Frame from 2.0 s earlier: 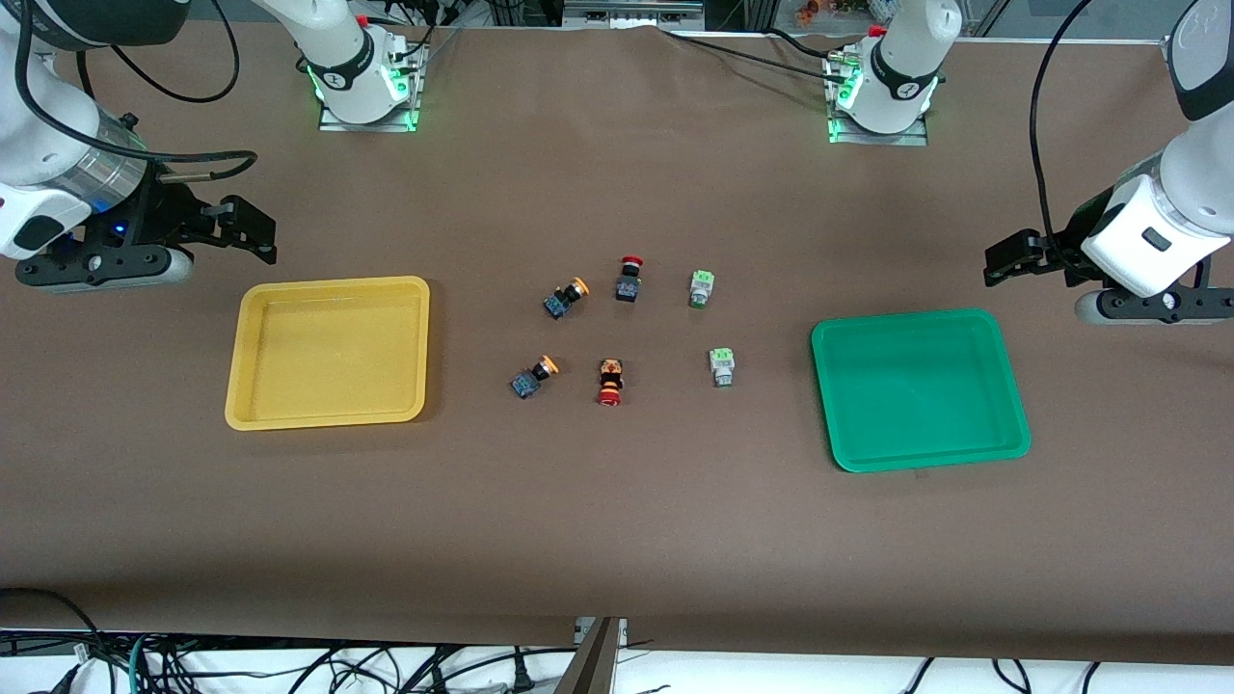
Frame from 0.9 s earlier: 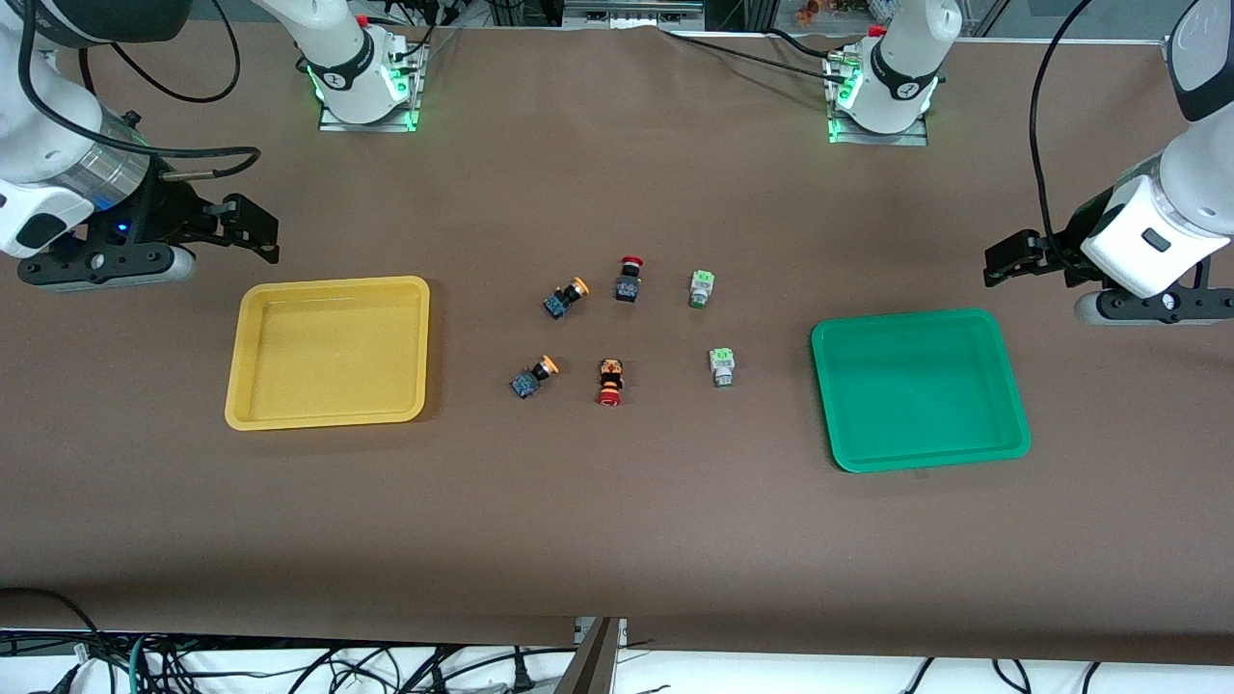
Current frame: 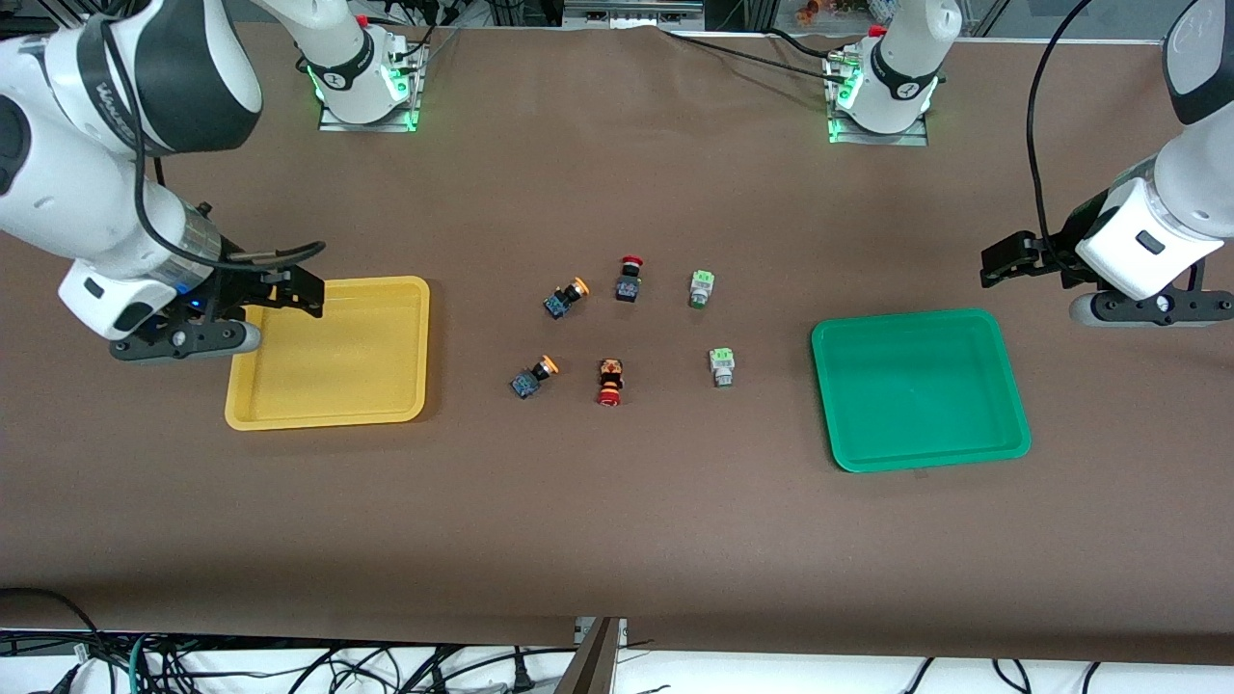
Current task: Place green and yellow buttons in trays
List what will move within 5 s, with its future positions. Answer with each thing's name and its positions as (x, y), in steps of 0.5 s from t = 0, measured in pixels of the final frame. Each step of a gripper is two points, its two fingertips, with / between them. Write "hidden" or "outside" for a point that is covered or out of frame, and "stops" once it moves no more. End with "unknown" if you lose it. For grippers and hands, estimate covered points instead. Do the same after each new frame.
yellow push button: (534, 376) (534, 376) (534, 376) (534, 376) (534, 376) (534, 376) (530, 377) (464, 376) (365, 369) (330, 363) (336, 362)
robot's left gripper: (984, 279)/(1058, 280) (976, 277)/(1050, 278) (923, 284)/(995, 283) (840, 318)/(902, 317) (759, 315)/(815, 314) (709, 301)/(759, 301) (687, 284)/(735, 287) (681, 276)/(727, 279) (692, 281)/(713, 282) (745, 318)/(768, 319) (888, 355)/(912, 358)
robot's right gripper: (248, 320)/(318, 312) (284, 337)/(349, 330) (360, 355)/(420, 347) (470, 359)/(522, 371) (505, 361)/(551, 379) (503, 371)/(545, 390) (509, 382)/(534, 394) (467, 386)/(488, 392) (335, 386)/(360, 386) (312, 378)/(335, 375) (374, 363)/(420, 364)

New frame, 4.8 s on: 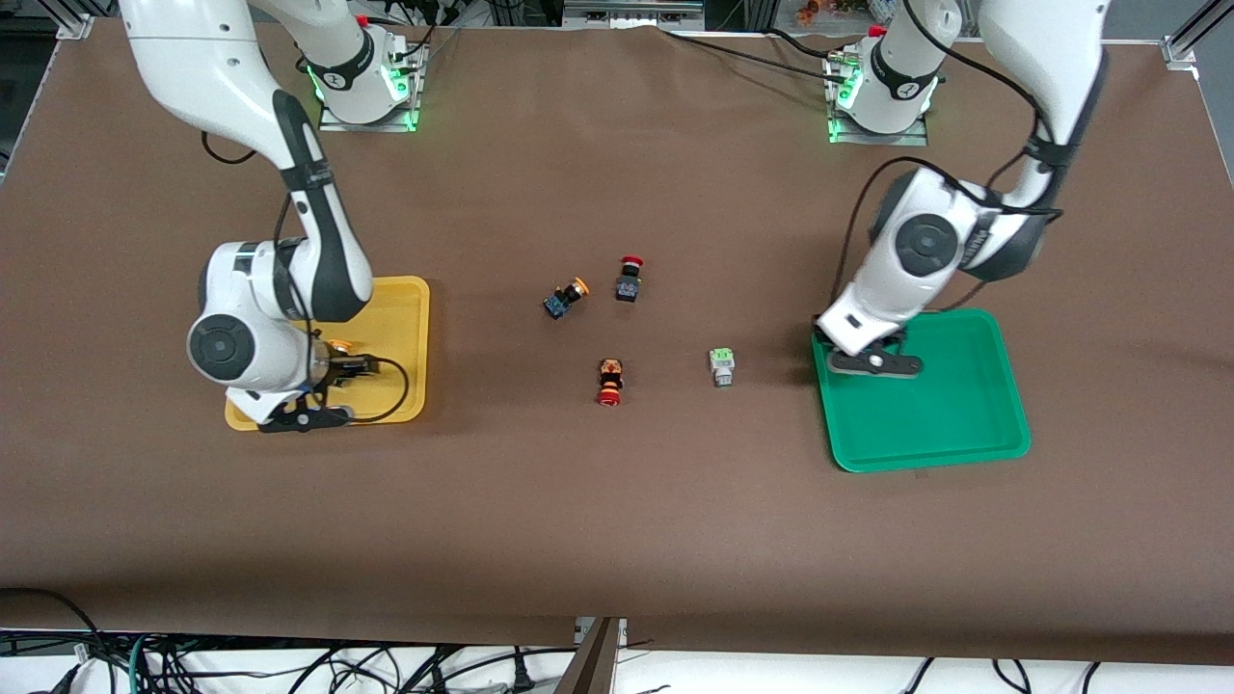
yellow push button: (565, 297) (565, 297) (565, 297) (561, 298) (496, 310) (435, 326) (393, 354) stops
green push button: (721, 366) (721, 366) (721, 366) (721, 366) (721, 366) (721, 366) hidden hidden hidden hidden (875, 377)
robot's left gripper: (826, 345)/(850, 347) (939, 348)/(962, 353) (943, 347)/(967, 349) (921, 369)/(971, 376) (799, 366)/(851, 369) (720, 355)/(772, 354) (698, 361)/(748, 361) (703, 363)/(736, 362) (713, 371)/(735, 370) (798, 382)/(821, 384) (867, 371)/(889, 376)
robot's right gripper: (324, 374)/(366, 371) (466, 325)/(508, 339) (540, 293)/(576, 313) (547, 289)/(575, 306) (531, 300)/(549, 309) (415, 333)/(437, 337) (378, 355)/(405, 357) (367, 367)/(417, 369) (327, 318)/(387, 316) (240, 232)/(310, 227) (204, 231)/(275, 227)

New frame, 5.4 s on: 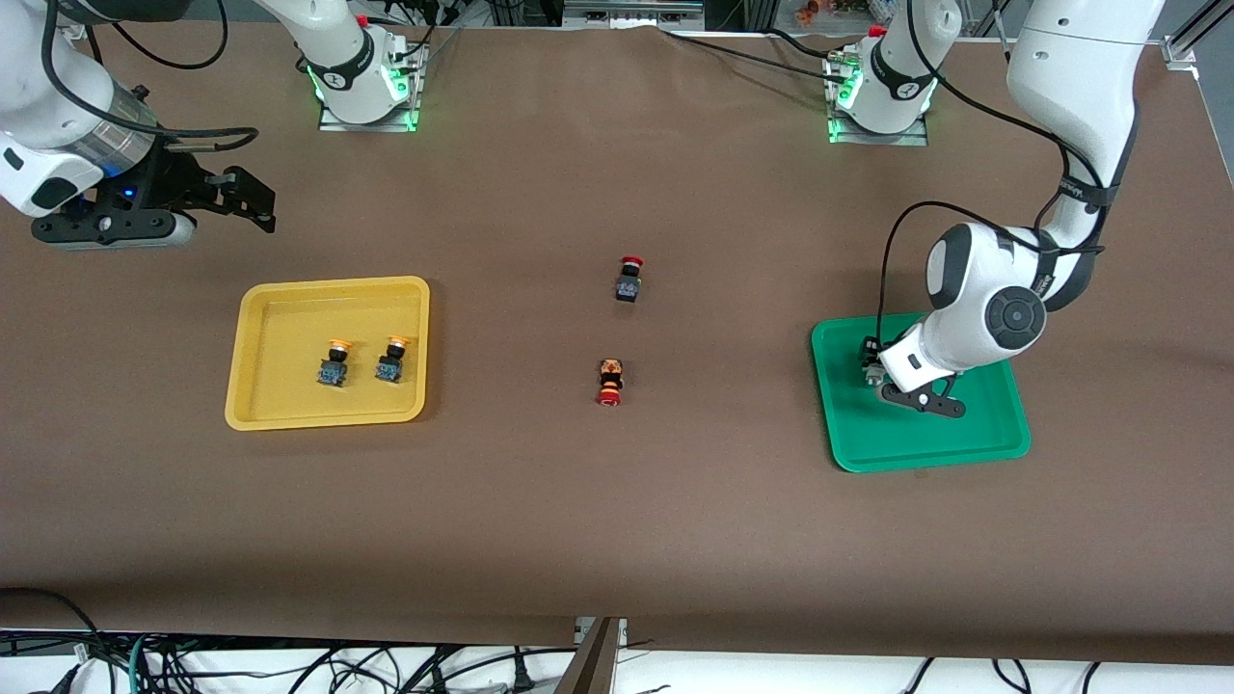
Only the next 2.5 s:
robot's left gripper: (865, 362)/(893, 370) (893, 355)/(951, 366) (968, 305)/(1037, 310) (1010, 286)/(1083, 289) stops

